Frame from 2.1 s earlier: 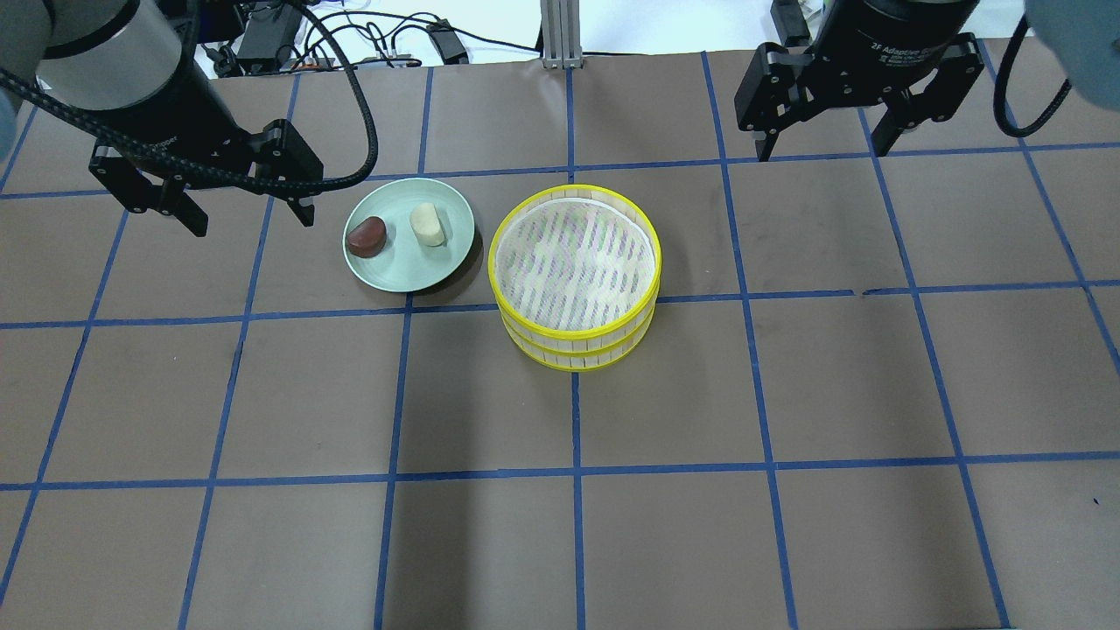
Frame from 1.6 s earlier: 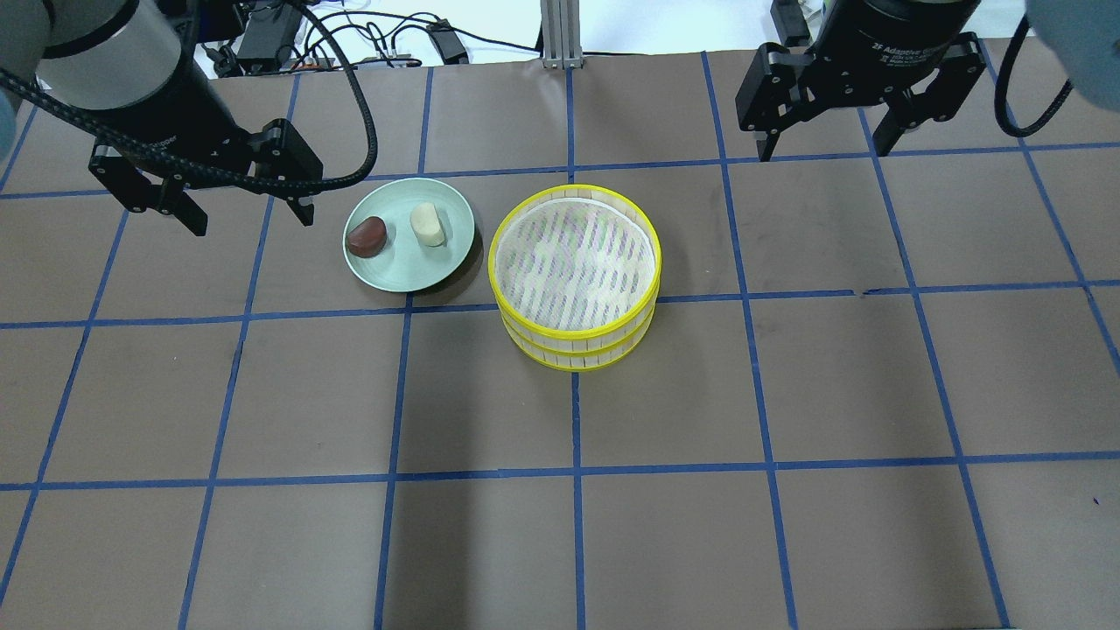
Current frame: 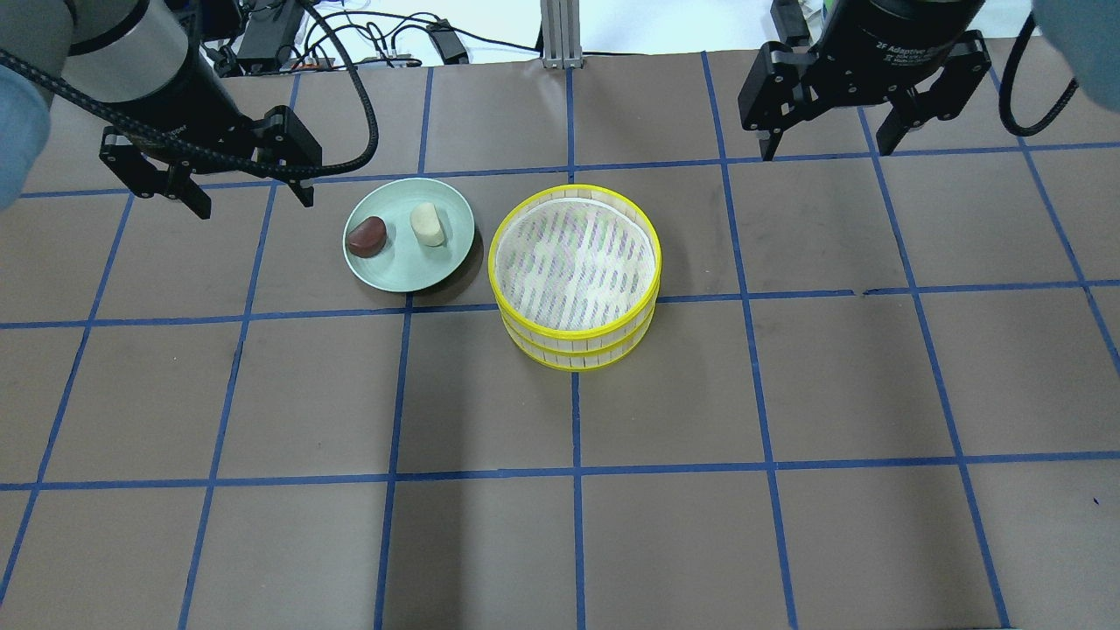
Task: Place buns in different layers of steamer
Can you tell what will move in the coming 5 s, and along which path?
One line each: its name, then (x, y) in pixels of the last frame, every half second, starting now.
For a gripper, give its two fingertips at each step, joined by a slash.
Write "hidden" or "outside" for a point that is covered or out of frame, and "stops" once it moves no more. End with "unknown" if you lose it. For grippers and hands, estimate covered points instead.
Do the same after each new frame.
yellow-rimmed steamer tier: (576, 270) (576, 270) (576, 270) (576, 270) (580, 267) (587, 262) (596, 257) (655, 242) (715, 227) (763, 215) (763, 215)
white bun: (427, 224) (427, 224) (427, 224) (427, 224) (427, 224) (427, 224) (427, 224) (429, 213) (431, 203) (447, 197) (520, 211)
robot's left gripper: (212, 215)/(305, 202) (234, 182)/(320, 167) (285, 167)/(358, 152) (341, 177)/(403, 160) (370, 211)/(426, 194) (386, 218)/(439, 200) (398, 223)/(449, 205) (408, 228)/(449, 214) (420, 213)/(432, 209) (437, 183)/(444, 181) (515, 194)/(520, 193)
robot's right gripper: (769, 150)/(877, 147) (768, 151)/(876, 147) (741, 167)/(839, 163) (649, 211)/(721, 204) (637, 247)/(699, 240) (661, 250)/(677, 248) (683, 243)/(689, 242) (799, 223)/(807, 223) (879, 209)/(888, 208) stops

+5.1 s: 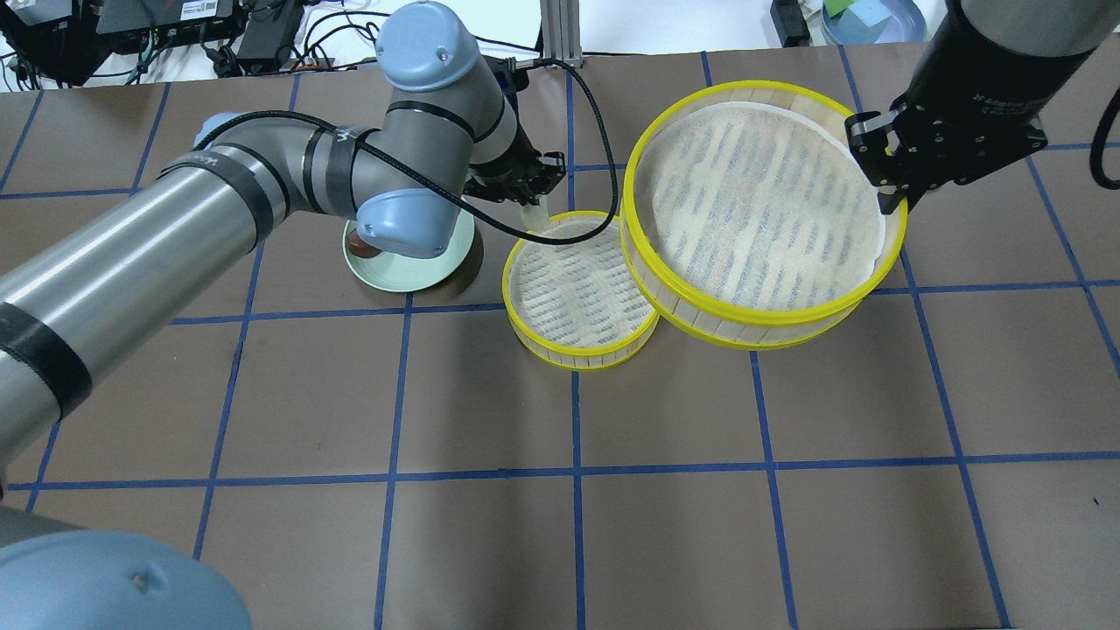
yellow-rimmed steamer tier: (763, 215) (763, 215) (763, 215) (761, 215) (714, 217) (638, 220) (585, 230) (586, 250) (582, 260) (578, 267) (579, 269)
white bun: (535, 214) (568, 249) (595, 247) (605, 243) hidden hidden hidden hidden hidden hidden hidden
robot's left gripper: (529, 202)/(534, 201) (563, 240)/(576, 239) (545, 244)/(597, 240) (487, 214)/(552, 212) (416, 190)/(480, 191) (364, 184)/(427, 191) (344, 192)/(404, 204) (348, 210)/(401, 229) (350, 207)/(398, 232) (346, 208)/(391, 236) (353, 218)/(393, 243)
robot's right gripper: (886, 205)/(895, 205) (886, 205)/(895, 205) (886, 205)/(895, 205) (884, 205)/(893, 205) (850, 193)/(858, 192) (725, 182)/(732, 182) (671, 208)/(677, 207) (671, 227)/(677, 226) (663, 239)/(669, 237) (660, 244)/(666, 243) (660, 247)/(666, 246)

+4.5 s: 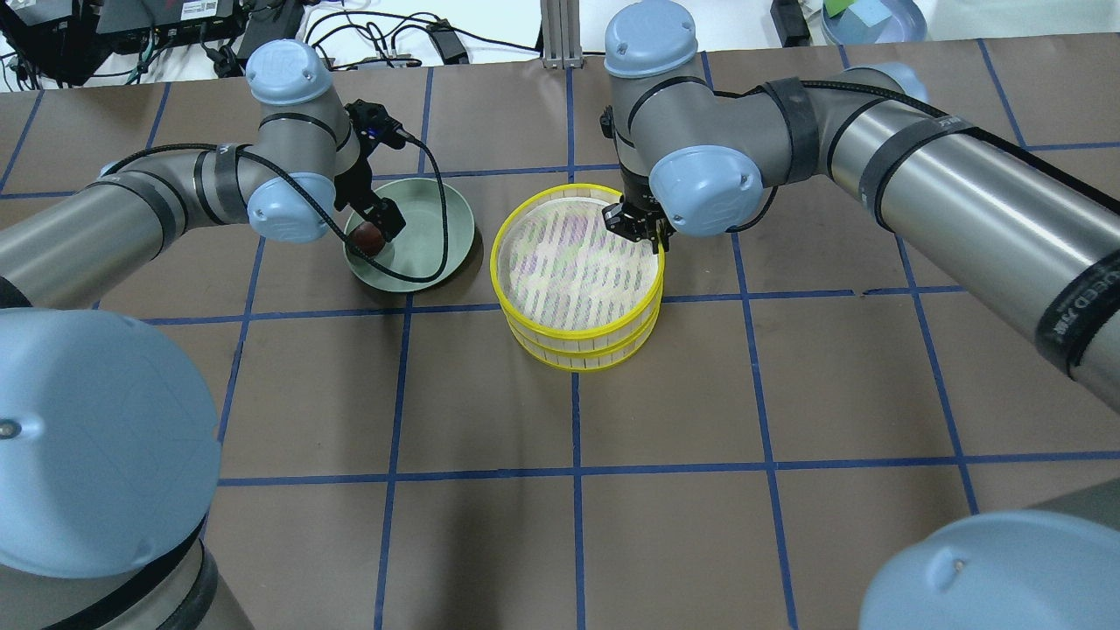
brown bun: (366, 236) (366, 236) (362, 231) (370, 211) (410, 187) (484, 188) (533, 207) (564, 226) (595, 226) stops
robot's left gripper: (347, 209)/(392, 236) (354, 219)/(393, 244) (368, 228)/(380, 236) (374, 207)/(382, 211) (413, 176)/(420, 178) (482, 168)/(490, 168) (551, 200)/(559, 199) (550, 219)/(593, 211) (520, 216)/(589, 206) (450, 191)/(520, 183) (353, 164)/(428, 154)
robot's right gripper: (660, 245)/(665, 243) (661, 248)/(668, 246) (651, 242)/(692, 231) (646, 203)/(725, 189) (697, 168)/(797, 159) (711, 169)/(813, 160) (715, 178)/(817, 170) stops

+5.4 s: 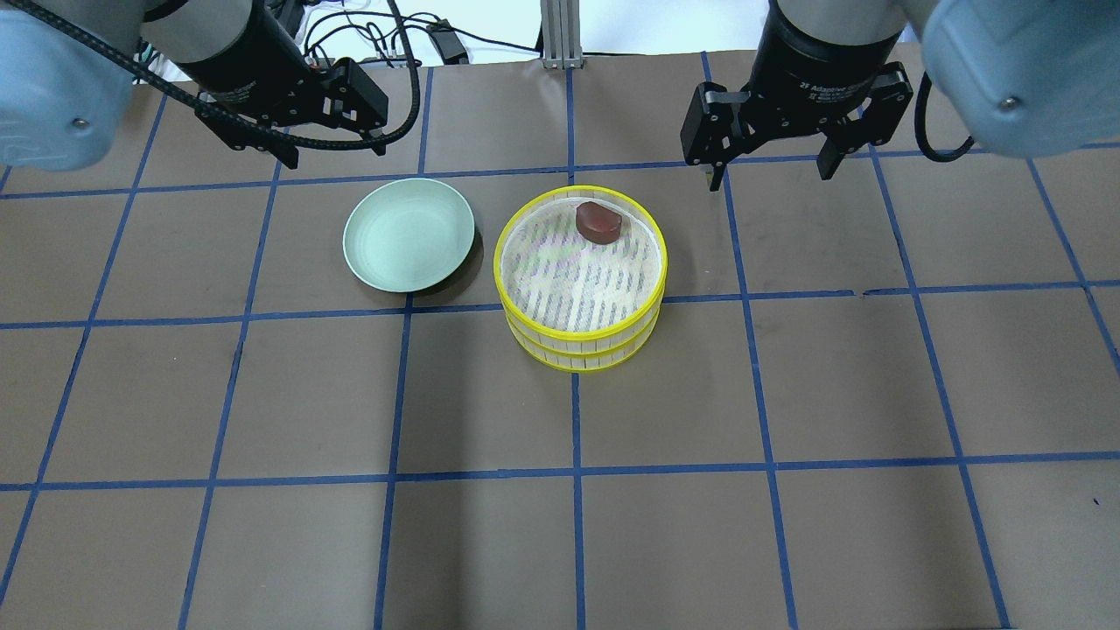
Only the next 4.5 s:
robot's left gripper: (297, 165)/(377, 151) (237, 182)/(325, 176) (217, 208)/(309, 206) (216, 212)/(308, 210) (219, 215)/(311, 212) stops
robot's right gripper: (716, 180)/(818, 171) (733, 160)/(835, 154) (763, 145)/(867, 144) stops

